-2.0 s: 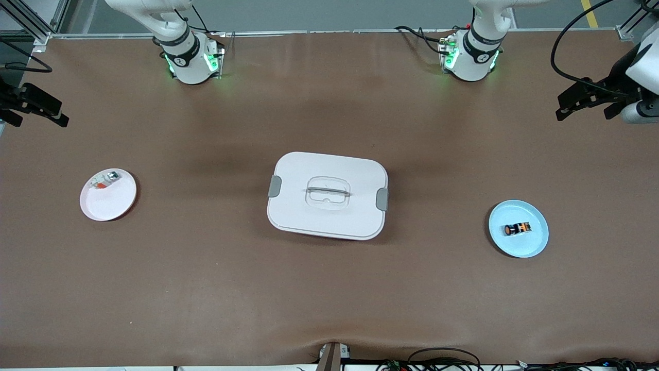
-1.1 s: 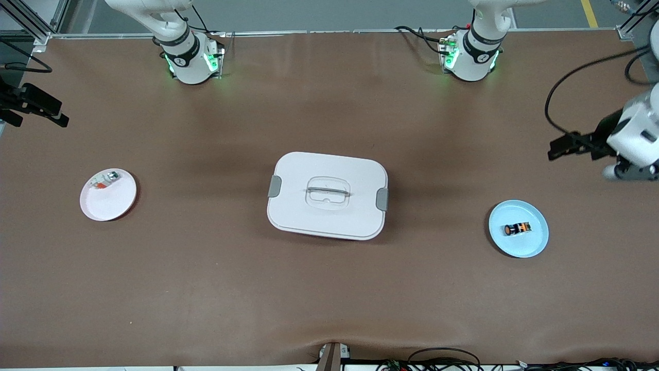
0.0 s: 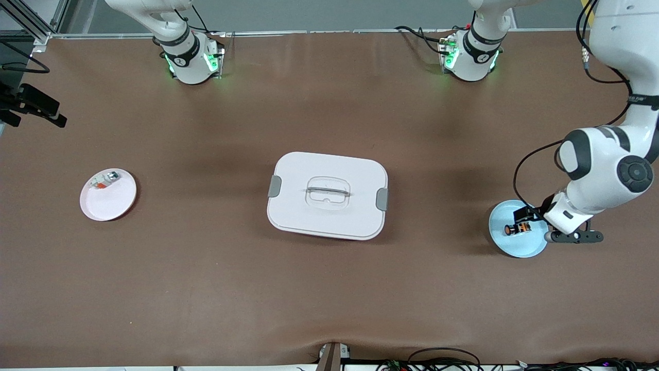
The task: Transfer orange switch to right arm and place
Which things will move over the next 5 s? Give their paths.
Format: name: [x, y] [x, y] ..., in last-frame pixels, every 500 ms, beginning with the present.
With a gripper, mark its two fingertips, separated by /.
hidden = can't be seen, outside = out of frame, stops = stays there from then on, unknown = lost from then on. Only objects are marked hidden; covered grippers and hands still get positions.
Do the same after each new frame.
orange and black switch: [517, 228] [517, 228] [517, 228] [517, 227] [518, 221] [496, 208] [439, 184] [382, 159] [329, 145] [293, 140] [278, 138]
robot's left gripper: [518, 222]/[547, 222] [507, 231]/[534, 230] [504, 231]/[529, 230] [508, 235]/[528, 234] [516, 232]/[538, 230] [485, 216]/[508, 211] [432, 194]/[453, 184] [364, 164]/[381, 147] [316, 163]/[327, 139] [276, 157]/[284, 132] [268, 157]/[275, 133]
robot's right gripper: [21, 123]/[63, 123] [13, 122]/[56, 124] [13, 123]/[56, 124] [13, 123]/[55, 125] [12, 124]/[55, 125] [5, 122]/[49, 123] [11, 123]/[54, 124] [63, 129]/[96, 124] [129, 139]/[150, 134] [190, 138]/[208, 134] [234, 133]/[256, 127]

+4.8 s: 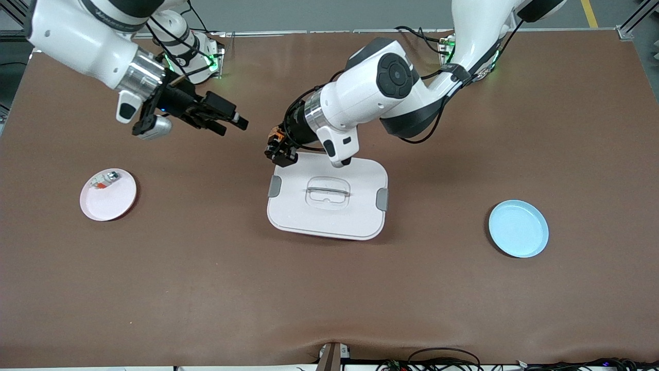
orange and black switch: [279, 138] [275, 137] [274, 137] [274, 137] [274, 137] [274, 137] [274, 137] [270, 139] [244, 151] [217, 164] [189, 176]
robot's left gripper: [269, 156]/[276, 132] [265, 157]/[272, 133] [266, 160]/[273, 136] [266, 160]/[273, 137] [266, 160]/[273, 137] [266, 160]/[273, 137] [266, 161]/[273, 137] [266, 165]/[275, 136] [296, 189]/[307, 157] [381, 218]/[401, 191] [466, 226]/[495, 208]
robot's right gripper: [226, 132]/[246, 127] [250, 136]/[272, 131] [260, 140]/[283, 136] [261, 142]/[284, 138] [262, 144]/[285, 139] [269, 145]/[283, 141] [272, 145]/[282, 142] [272, 145]/[282, 142] [268, 152]/[279, 147] [239, 165]/[251, 157] [184, 176]/[195, 166]

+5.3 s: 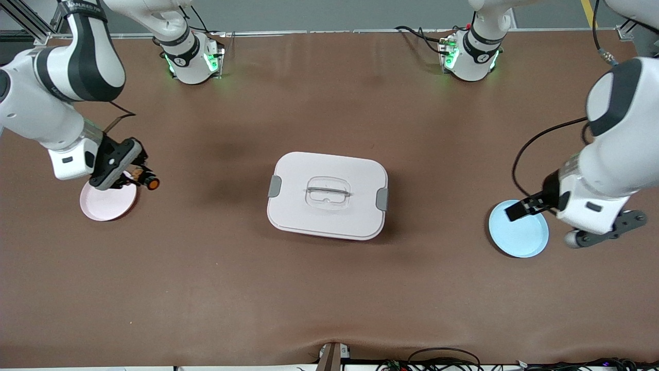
orange and black switch: [145, 179] [120, 178] [109, 188] [105, 196] stops
robot's left gripper: [510, 217]/[546, 203] [555, 194]/[598, 185] [579, 156]/[625, 151] [564, 134]/[610, 131] [565, 133]/[612, 130] [563, 133]/[609, 131] [559, 137]/[606, 135] [558, 141]/[605, 139] stops
robot's right gripper: [139, 183]/[149, 172] [111, 184]/[119, 171] [98, 195]/[105, 183] [94, 205]/[99, 194] [97, 206]/[102, 195] [102, 205]/[105, 194] [101, 204]/[105, 194] [93, 211]/[102, 186] [77, 205]/[92, 179] [59, 185]/[85, 163] [68, 170]/[101, 157]

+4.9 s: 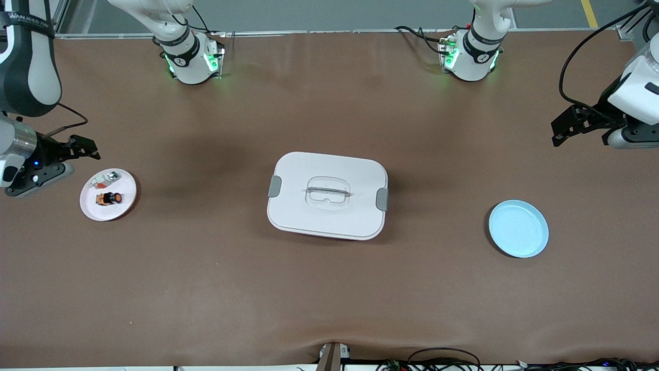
robot's left gripper: [556, 143]/[602, 142] [546, 136]/[591, 136] [547, 131]/[592, 130] [545, 123]/[589, 123] [548, 119]/[593, 118] [551, 121]/[596, 120] [550, 122]/[596, 122] stops
robot's right gripper: [65, 172]/[97, 157] [71, 166]/[108, 159] [46, 158]/[88, 151] [35, 145]/[77, 142] [37, 143]/[78, 142] [35, 136]/[75, 136] [33, 131]/[74, 132] [35, 127]/[76, 128] [32, 123]/[71, 125] [36, 117]/[74, 120] [36, 116]/[74, 118]

